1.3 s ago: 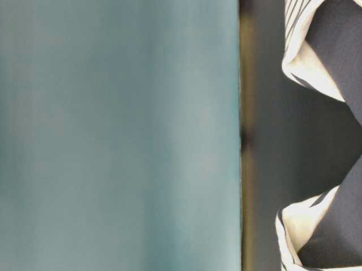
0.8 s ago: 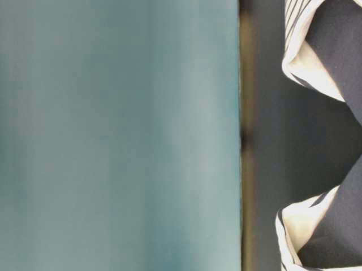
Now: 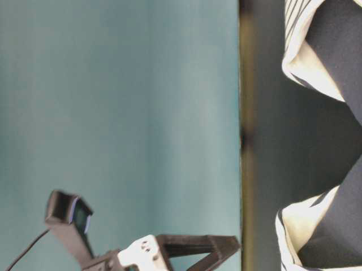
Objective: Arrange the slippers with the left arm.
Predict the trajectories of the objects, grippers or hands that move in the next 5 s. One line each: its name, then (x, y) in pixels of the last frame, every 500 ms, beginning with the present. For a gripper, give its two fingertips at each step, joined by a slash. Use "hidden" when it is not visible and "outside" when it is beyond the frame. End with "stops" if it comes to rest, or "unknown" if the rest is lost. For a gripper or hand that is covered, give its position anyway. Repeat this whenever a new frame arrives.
striped slipper with navy insole: (327, 230) (327, 231) (327, 231) (300, 223) (267, 212) (279, 203) (325, 198) (324, 197) (323, 194) (322, 192) (321, 191)
black robot gripper: (237, 244)/(240, 246) (265, 248)/(272, 248) (292, 252)/(304, 251) (273, 231)/(282, 231) (243, 205)/(248, 206) (255, 187)/(257, 189) (298, 184)/(301, 185) (297, 183)/(300, 184) (296, 182)/(299, 183) (286, 183)/(311, 180) (245, 90)/(282, 103)

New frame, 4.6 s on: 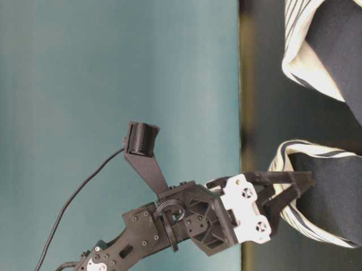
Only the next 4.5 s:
striped slipper with navy insole: (329, 49) (329, 49) (329, 49) (324, 47) (255, 64) (255, 77) (277, 88) (299, 99) (314, 87) (325, 86)
black robot gripper: (283, 183)/(315, 180) (237, 71)/(275, 87) (285, 16)/(325, 29) (293, 11)/(304, 15) (233, 61)/(235, 63) (236, 77)/(239, 79) (260, 81)/(263, 83) (284, 85)/(286, 86) (281, 88)/(303, 78) (291, 90)/(344, 83)

